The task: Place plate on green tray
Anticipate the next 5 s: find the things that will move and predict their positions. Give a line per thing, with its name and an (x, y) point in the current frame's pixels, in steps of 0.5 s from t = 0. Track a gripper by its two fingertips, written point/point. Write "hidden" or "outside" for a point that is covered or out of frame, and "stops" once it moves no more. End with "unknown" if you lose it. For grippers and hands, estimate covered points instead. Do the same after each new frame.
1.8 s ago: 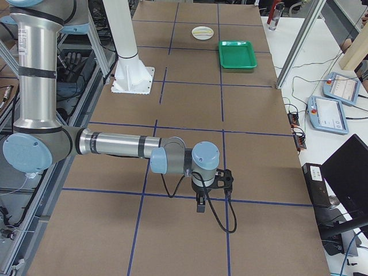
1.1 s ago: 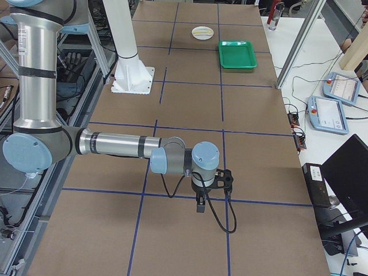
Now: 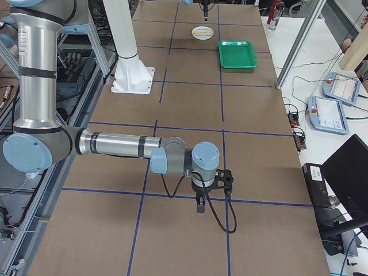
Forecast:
white plate with cutlery: (202, 33) (202, 33) (202, 33) (202, 33) (202, 33) (202, 33) (201, 33) (203, 29) (205, 25) (216, 33) (227, 40)
right gripper: (206, 21)/(206, 18) (204, 26)/(204, 22) (202, 30)/(202, 27) (202, 30)/(202, 28) (202, 30)/(202, 28) (202, 28)/(202, 27) (201, 27)/(201, 26) (202, 24)/(202, 23) (204, 21)/(204, 20) (214, 28)/(214, 27) (224, 35)/(223, 34)

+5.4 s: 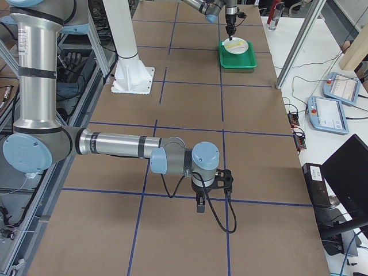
white plate with cutlery: (236, 45) (236, 49) (237, 52) stops
right gripper: (231, 40)/(230, 39) (233, 42)/(229, 41) (234, 44)/(228, 42) (235, 42)/(228, 40) (233, 28)/(229, 25) (229, 17)/(227, 14) outside outside outside outside outside

